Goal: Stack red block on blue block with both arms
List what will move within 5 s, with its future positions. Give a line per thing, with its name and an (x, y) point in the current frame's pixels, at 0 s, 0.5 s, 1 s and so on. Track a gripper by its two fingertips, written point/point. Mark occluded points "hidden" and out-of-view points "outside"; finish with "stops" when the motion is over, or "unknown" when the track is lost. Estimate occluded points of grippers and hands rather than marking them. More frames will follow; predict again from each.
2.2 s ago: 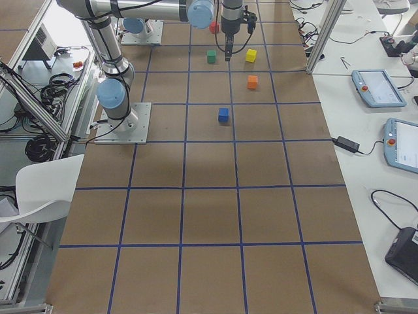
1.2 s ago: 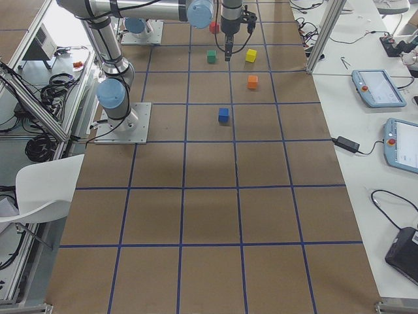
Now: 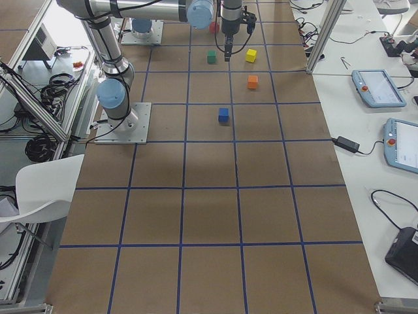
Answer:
red block: (214, 27) (215, 26) (216, 25) hidden hidden (222, 62) (220, 69) (219, 76) stops
left gripper: (217, 29)/(217, 24) (218, 28)/(218, 23) (218, 26)/(218, 22) (224, 25)/(224, 21) (225, 43)/(225, 38) (224, 63)/(223, 58) (223, 68)/(222, 61) (222, 72)/(221, 64) (225, 38)/(224, 31) (225, 13)/(224, 7) outside
right gripper: (227, 61)/(227, 52) (227, 61)/(227, 52) (227, 61)/(227, 52) (227, 61)/(227, 52) (227, 61)/(227, 52) (227, 61)/(227, 52) (227, 61)/(227, 52) (227, 61)/(227, 52) (223, 61)/(223, 52) (220, 63)/(220, 55) (219, 70)/(219, 62)

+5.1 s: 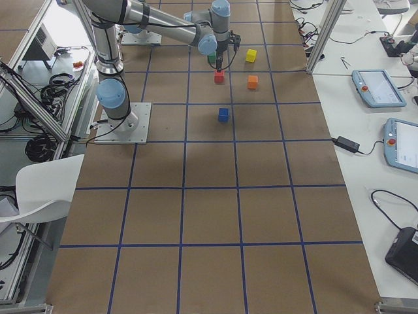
red block: (219, 76) (219, 76) (219, 76) (220, 84) (221, 93) (223, 102) (223, 104) stops
right gripper: (219, 72)/(219, 64) (219, 75)/(219, 68) (219, 78)/(219, 72) (221, 86)/(221, 80) (223, 95)/(223, 90) (226, 105)/(225, 99) (226, 108)/(225, 101) (227, 109)/(226, 103) stops

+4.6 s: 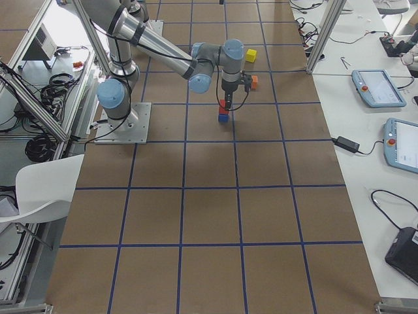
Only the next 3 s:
right gripper: (227, 111)/(227, 104) (228, 111)/(227, 103) (228, 112)/(227, 103) (230, 109)/(229, 99) (228, 80)/(227, 71) (228, 66)/(227, 58) (229, 60)/(228, 52)

